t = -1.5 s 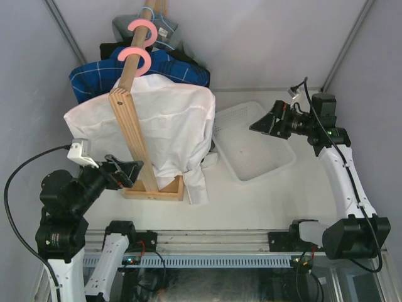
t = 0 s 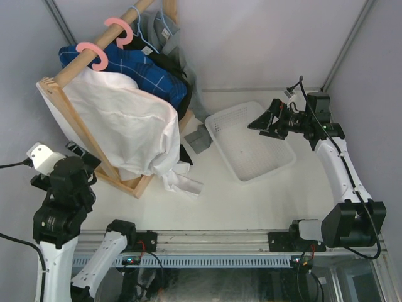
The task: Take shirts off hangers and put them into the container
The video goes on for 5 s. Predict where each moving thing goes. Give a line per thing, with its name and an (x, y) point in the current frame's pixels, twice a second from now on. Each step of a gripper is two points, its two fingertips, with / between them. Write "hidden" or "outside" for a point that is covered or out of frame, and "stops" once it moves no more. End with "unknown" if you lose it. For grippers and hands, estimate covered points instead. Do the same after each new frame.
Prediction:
white plastic basket: (251, 142) (251, 142) (251, 142) (251, 142) (251, 142) (251, 142) (251, 142) (251, 142) (267, 138) (290, 133) (300, 130)
robot's left gripper: (62, 173)/(83, 152) (75, 177)/(94, 162) (118, 150)/(140, 148) (78, 150)/(103, 137) (63, 156)/(87, 138) (81, 162)/(103, 147) (105, 161)/(125, 154) (112, 165)/(131, 160) (116, 167)/(134, 160) (121, 172)/(140, 166) (119, 170)/(138, 163)
robot's right gripper: (249, 126)/(259, 132) (249, 127)/(259, 132) (247, 126)/(257, 132) (241, 129)/(249, 132) (229, 136)/(237, 134) (215, 142)/(224, 130) (206, 123)/(213, 110) (209, 126)/(222, 125) (194, 141)/(210, 141) (224, 137)/(240, 140) (207, 122)/(220, 115)

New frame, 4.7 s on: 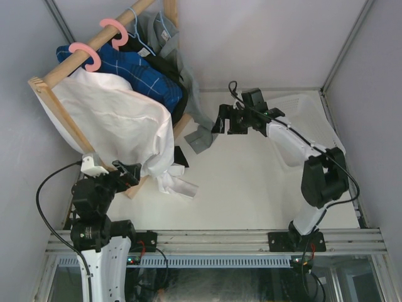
white shirt: (114, 125) (114, 125) (114, 125) (114, 125) (114, 125) (114, 125) (108, 129) (114, 122) (148, 139) (181, 149) (209, 150)
pink plastic hanger: (100, 89) (100, 89) (100, 89) (100, 89) (100, 89) (100, 89) (88, 97) (97, 85) (145, 112) (189, 126) (227, 125)
robot's left gripper: (120, 170)/(139, 164) (118, 170)/(137, 163) (116, 170)/(135, 163) (115, 170)/(134, 163) (115, 170)/(133, 163) (115, 170)/(134, 163) (116, 170)/(134, 163) (116, 170)/(135, 162) (117, 170)/(136, 163) (135, 168)/(150, 167) (142, 154)/(155, 161)
robot's right gripper: (214, 131)/(229, 132) (190, 127)/(201, 109) (144, 105)/(152, 87) (142, 116)/(153, 96) (145, 106)/(154, 81) (141, 120)/(145, 101) (135, 116)/(135, 115) (142, 109)/(143, 108) (186, 134)/(187, 134) (224, 170)/(225, 169) (266, 168)/(267, 167)

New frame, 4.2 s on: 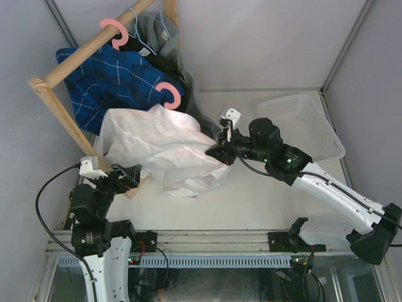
white shirt: (162, 148) (190, 149) (218, 150) (220, 166) (221, 183) (217, 189) (213, 194) (213, 194) (213, 195) (213, 194) (215, 198)
pink plastic hanger: (164, 126) (202, 126) (239, 125) (219, 142) (197, 159) (193, 165) (189, 170) (190, 171) (190, 172) (190, 171) (194, 177)
robot's left gripper: (121, 170)/(139, 165) (137, 160)/(152, 162) (147, 152)/(158, 161) (147, 152)/(158, 160) (147, 150)/(159, 159) (162, 155)/(176, 161) (170, 152)/(183, 156) (182, 157)/(191, 161) (181, 158)/(192, 163) (186, 160)/(189, 161) (190, 166)/(193, 168)
robot's right gripper: (206, 150)/(207, 149) (236, 167)/(236, 166) (272, 169)/(272, 169) (301, 151)/(302, 150) (243, 181)/(243, 180) (227, 188)/(227, 187) (227, 193)/(227, 192) (229, 193)/(230, 192) (229, 195)/(229, 194) (226, 199)/(230, 188) (211, 188)/(219, 171)

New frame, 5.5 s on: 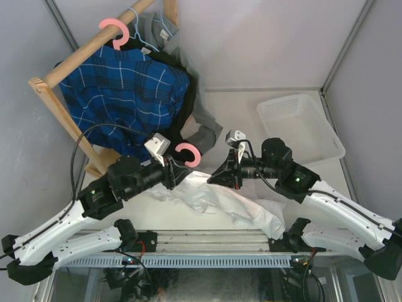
white shirt: (217, 199) (213, 201) (217, 206) (223, 211) (223, 211) (223, 211) (223, 211) (223, 210) (222, 210) (215, 205) (210, 203)
pink plastic hanger: (193, 178) (190, 200) (199, 202) (208, 203) (209, 203) (209, 203) (209, 203) (209, 203) (206, 199) (185, 187) (175, 185)
robot's left gripper: (187, 165)/(191, 168) (172, 155)/(182, 159) (177, 169)/(192, 175) (191, 174)/(207, 181) (202, 181)/(215, 188) (206, 185)/(217, 192) (200, 189)/(211, 194) (205, 190)/(216, 196) (216, 190)/(217, 190) (183, 169)/(185, 169) (172, 168)/(175, 168)
robot's right gripper: (208, 179)/(208, 178) (212, 200)/(212, 200) (217, 203)/(217, 203) (221, 204)/(221, 203) (220, 207)/(220, 207) (219, 208)/(219, 207) (220, 207)/(220, 207) (220, 209)/(220, 208) (221, 208)/(221, 207) (219, 200)/(219, 199) (230, 188)/(238, 171)

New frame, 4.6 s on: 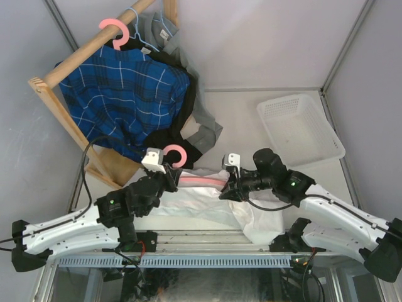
white shirt: (212, 203) (209, 203) (209, 203) (206, 203) (202, 204) (201, 206) (203, 206) (203, 206) (202, 205) (197, 203) (193, 197)
pink plastic hanger: (177, 184) (175, 185) (175, 185) (168, 183) (162, 178) (164, 173) (173, 173) (179, 174) (187, 174) (190, 174) (196, 171)
robot's left gripper: (177, 167)/(179, 167) (174, 168)/(176, 169) (174, 169)/(176, 169) (168, 169)/(170, 169) (153, 162)/(155, 162) (153, 157)/(155, 157) (169, 157)/(171, 158) (165, 157)/(175, 159) (148, 166)/(170, 166) (149, 178)/(160, 175) (131, 174)/(131, 174)
robot's right gripper: (220, 196)/(220, 194) (233, 179)/(245, 163) (227, 188)/(232, 181) (229, 187)/(229, 187) (228, 187)/(228, 187) (235, 180)/(244, 166) (220, 185)/(225, 168) (220, 189)/(220, 188) (225, 189)/(225, 188) (226, 190)/(226, 189) (238, 191)/(238, 190)

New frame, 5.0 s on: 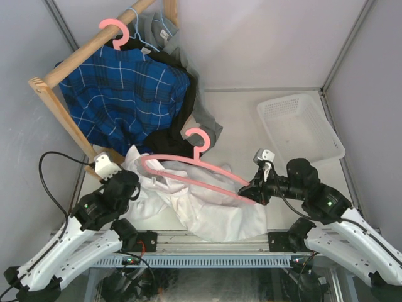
white shirt: (192, 197) (198, 199) (201, 200) (202, 201) (202, 201) (203, 202) (203, 203) (202, 203) (202, 204) (202, 204) (227, 171)
pink plastic hanger: (197, 171) (185, 135) (150, 105) (112, 92) (100, 92) stops
robot's left gripper: (129, 174)/(129, 174) (148, 178)/(148, 178) (172, 183)/(172, 183) (172, 184)/(172, 184) (171, 185)/(171, 185) (174, 188)/(174, 188) (208, 195)/(211, 198) (161, 174)/(181, 180) (143, 178)/(164, 179) stops
robot's right gripper: (239, 191)/(239, 191) (240, 176)/(240, 175) (190, 131)/(190, 131) (152, 118)/(153, 117) (142, 124)/(145, 121) (192, 163)/(204, 149) (231, 170)/(248, 167) (212, 180)/(226, 173) (187, 197)/(199, 182) (192, 207)/(203, 194) (213, 188)/(214, 188)

